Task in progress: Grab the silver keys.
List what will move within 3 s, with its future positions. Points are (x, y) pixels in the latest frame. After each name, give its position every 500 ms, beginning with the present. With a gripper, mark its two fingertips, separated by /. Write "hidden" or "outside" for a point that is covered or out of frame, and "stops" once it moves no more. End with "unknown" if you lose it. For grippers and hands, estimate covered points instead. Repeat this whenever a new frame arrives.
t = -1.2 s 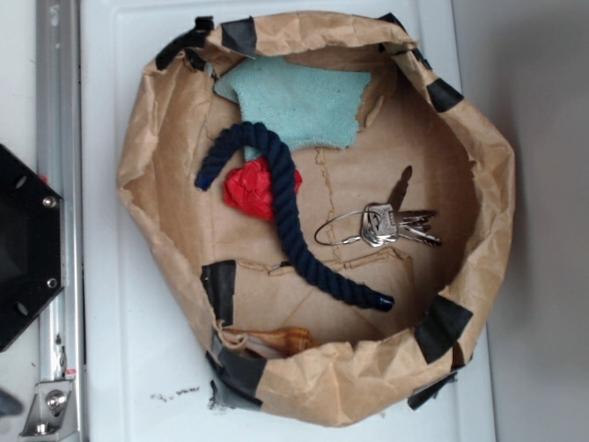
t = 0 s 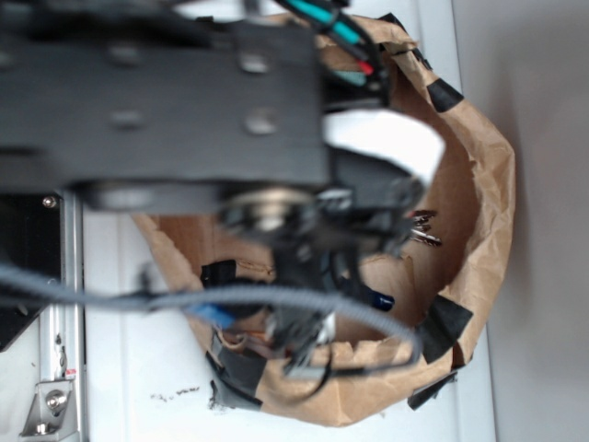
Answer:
silver keys on a wire ring: (387, 224) (387, 223) (387, 223) (387, 223) (387, 223) (383, 215) (380, 207)
black robot gripper: (354, 157)/(331, 281) (366, 166)/(345, 267) (377, 176)/(358, 254) (377, 182)/(357, 246) (370, 187)/(346, 241) (363, 204)/(355, 223) (348, 192)/(339, 213)

